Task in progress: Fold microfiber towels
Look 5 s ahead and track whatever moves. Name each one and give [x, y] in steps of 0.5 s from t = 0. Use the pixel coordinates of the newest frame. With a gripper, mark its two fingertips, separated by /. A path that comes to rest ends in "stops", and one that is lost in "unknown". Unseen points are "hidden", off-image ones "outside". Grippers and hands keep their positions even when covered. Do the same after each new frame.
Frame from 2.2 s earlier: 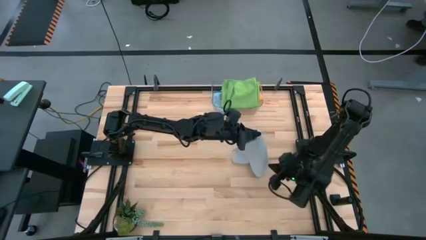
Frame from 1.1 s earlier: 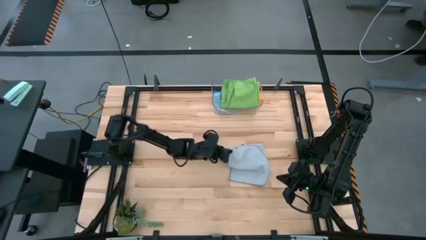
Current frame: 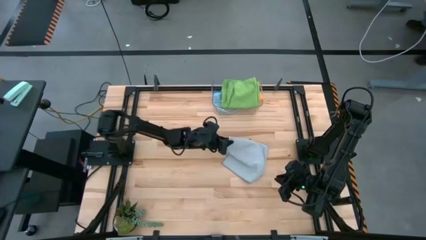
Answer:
robot's left gripper: [231, 139]/[234, 141] [209, 152]/[214, 153] [216, 163]/[221, 163] [222, 162]/[227, 163] [225, 161]/[230, 161] [232, 159]/[232, 160] [231, 158]/[232, 158] [231, 158]/[233, 158] [231, 158]/[233, 158] [232, 156]/[234, 156] [234, 155]/[234, 155]
robot's right gripper: [275, 179]/[277, 176] [278, 184]/[280, 181] [278, 186]/[280, 184] stops

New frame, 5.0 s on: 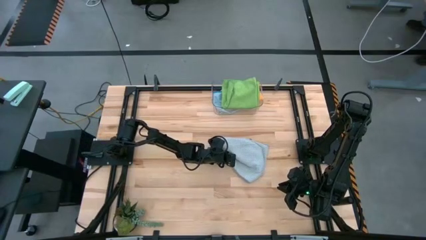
light blue microfiber towel: [244, 158] [244, 159] [241, 159] [235, 166] [229, 177] [229, 176] [230, 174] [230, 168] [229, 155] [229, 145] [229, 141]
robot's left gripper: [234, 155]/[234, 155] [234, 164]/[234, 164] [230, 165]/[231, 165] [227, 174]/[227, 174] [221, 191]/[221, 191] [223, 183]/[223, 183] [230, 163]/[230, 163] [233, 150]/[233, 150] [234, 148]/[234, 148] stops
robot's right gripper: [277, 187]/[279, 185] [274, 183]/[275, 181] [264, 172]/[265, 170] [255, 160]/[257, 155] [250, 161]/[250, 157] [248, 169]/[248, 165] [244, 184]/[244, 180] [232, 192]/[232, 190] [230, 166]/[230, 165] [236, 146]/[237, 145] [238, 130]/[238, 129]

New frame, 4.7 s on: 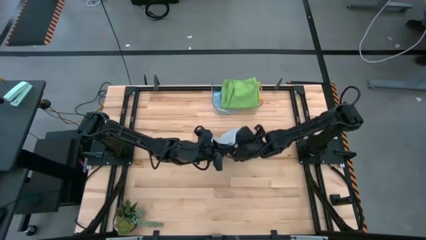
robot's left gripper: [234, 147]/[234, 147] [235, 145]/[235, 145] [236, 137]/[236, 137] [237, 133]/[237, 133] [237, 132]/[237, 132] [238, 131]/[238, 132] [238, 132]/[238, 132] [238, 129]/[238, 129] [239, 127]/[239, 127] stops
robot's right gripper: [237, 138]/[237, 138] [241, 129]/[242, 128] [246, 153]/[247, 152] [245, 158]/[249, 154] [242, 154]/[247, 149] [242, 151]/[247, 147] [240, 150]/[244, 145] [242, 151]/[247, 147] [241, 152]/[246, 148] [242, 148]/[246, 146] [244, 150]/[244, 150]

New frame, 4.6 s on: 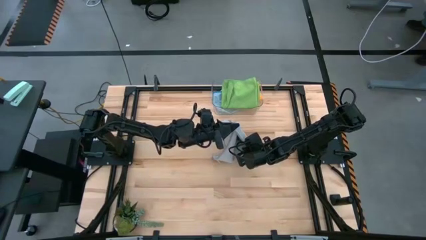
light blue microfiber towel: [232, 141] [234, 147] [236, 153] [237, 156] [237, 154] [243, 158] [250, 174] [248, 182] [240, 169] [238, 167] [236, 167]
robot's left gripper: [239, 125]/[239, 125] [239, 125]/[239, 125] [233, 131]/[233, 131] [216, 131]/[216, 131] [206, 125]/[206, 125] [202, 130]/[202, 130] [206, 150]/[206, 151] [209, 152]/[209, 152] [206, 139]/[206, 140] [204, 132]/[205, 132] [206, 135]/[207, 136]
robot's right gripper: [242, 148]/[245, 147] [245, 153]/[245, 153] [261, 159]/[261, 159] [270, 156]/[270, 156] [273, 151]/[273, 151] [277, 156]/[277, 156] [293, 182]/[293, 182] [294, 176]/[294, 176] [280, 164]/[280, 164] [272, 146]/[272, 146] [265, 151]/[265, 151]

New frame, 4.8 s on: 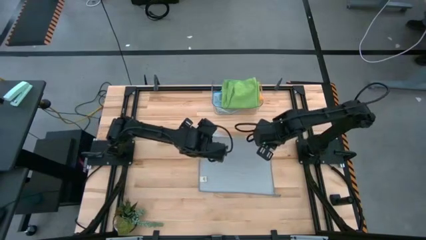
light blue microfiber towel: [236, 165] [236, 168] [236, 172] [236, 175] stops
robot's left gripper: [205, 130]/[206, 130] [206, 148]/[206, 148] [207, 170]/[207, 170] [206, 172]/[207, 173] [205, 175]/[207, 177] [201, 180]/[206, 184] [196, 175]/[202, 178] [192, 163]/[194, 164] [181, 149]/[182, 150] [184, 158]/[185, 158] [195, 166]/[195, 166]
robot's right gripper: [267, 142]/[267, 142] [268, 171]/[268, 171] [267, 186]/[267, 186] [264, 189]/[265, 188] [265, 192]/[267, 188] [265, 192]/[267, 186] [265, 188]/[268, 183] [265, 188]/[268, 182] [274, 190]/[276, 184] [276, 181]/[280, 177] [275, 179]/[279, 177]

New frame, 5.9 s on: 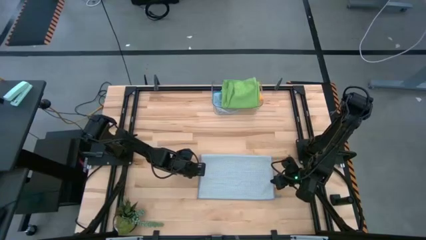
robot's left gripper: [199, 171]/[200, 171] [199, 171]/[201, 172] [199, 174]/[201, 174] [197, 172]/[203, 172] [200, 172]/[208, 172] [201, 172]/[209, 172] [205, 173]/[212, 173] [209, 171]/[211, 171] [217, 167]/[217, 167] [224, 164]/[224, 164] [226, 163]/[226, 163]
robot's right gripper: [270, 181]/[275, 180] [270, 182]/[274, 180] [270, 182]/[274, 180] [269, 184]/[273, 182] [266, 187]/[269, 185] [265, 188]/[268, 186] [265, 188]/[268, 186] [265, 188]/[268, 186] [267, 184]/[270, 183] [267, 177]/[267, 177] [268, 183]/[268, 183]

